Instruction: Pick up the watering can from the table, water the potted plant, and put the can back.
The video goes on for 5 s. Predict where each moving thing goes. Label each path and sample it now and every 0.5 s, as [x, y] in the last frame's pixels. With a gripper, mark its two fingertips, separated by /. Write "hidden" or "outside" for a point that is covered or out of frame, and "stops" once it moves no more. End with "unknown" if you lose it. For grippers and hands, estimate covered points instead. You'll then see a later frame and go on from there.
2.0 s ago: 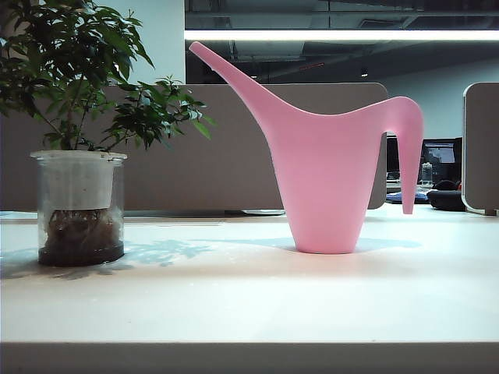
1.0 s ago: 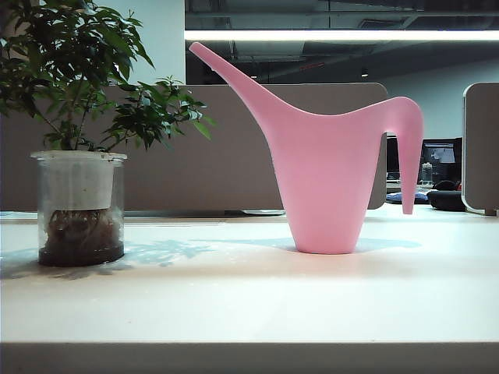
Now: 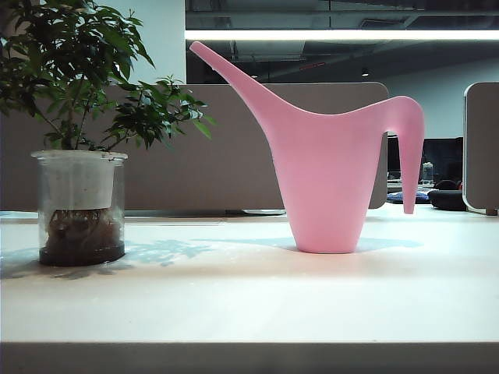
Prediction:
pink watering can: [324, 154] [324, 154] [324, 154] [324, 154] [327, 154] [338, 154] [337, 131] [297, 71] [293, 60] [286, 52] [286, 51]
robot's right gripper: outside [451, 37]/outside [394, 135]/[447, 134] [387, 152]/[437, 149] [397, 148]/[447, 144] [409, 148]/[428, 147] [408, 120]/[427, 117] [349, 20]/[365, 10] [343, 5]/outside outside outside

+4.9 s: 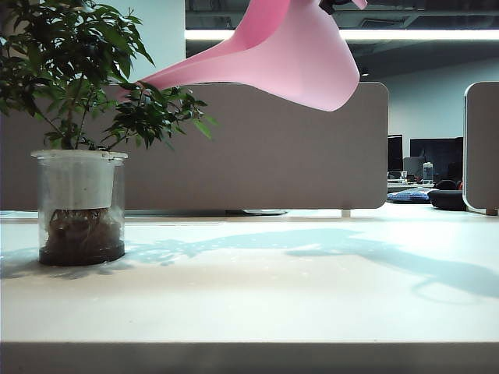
pink watering can: [285, 48] [287, 63] [295, 79] [312, 107] [319, 130] [315, 144] [314, 150] stops
robot's left gripper: outside outside outside outside outside outside outside outside outside outside [12, 96]/[12, 96]
robot's right gripper: outside outside [333, 37]/[348, 25] [385, 100]/[404, 98] [392, 127]/[412, 127] [386, 149]/[413, 150] [386, 167]/[422, 169] [412, 92]/[446, 94] outside outside outside

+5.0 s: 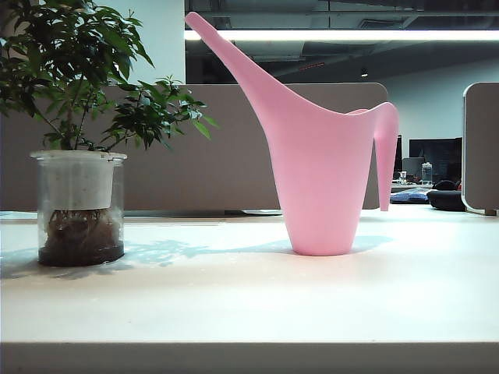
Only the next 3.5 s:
robot's left gripper: [13, 99]/[13, 99] outside outside outside outside outside outside outside

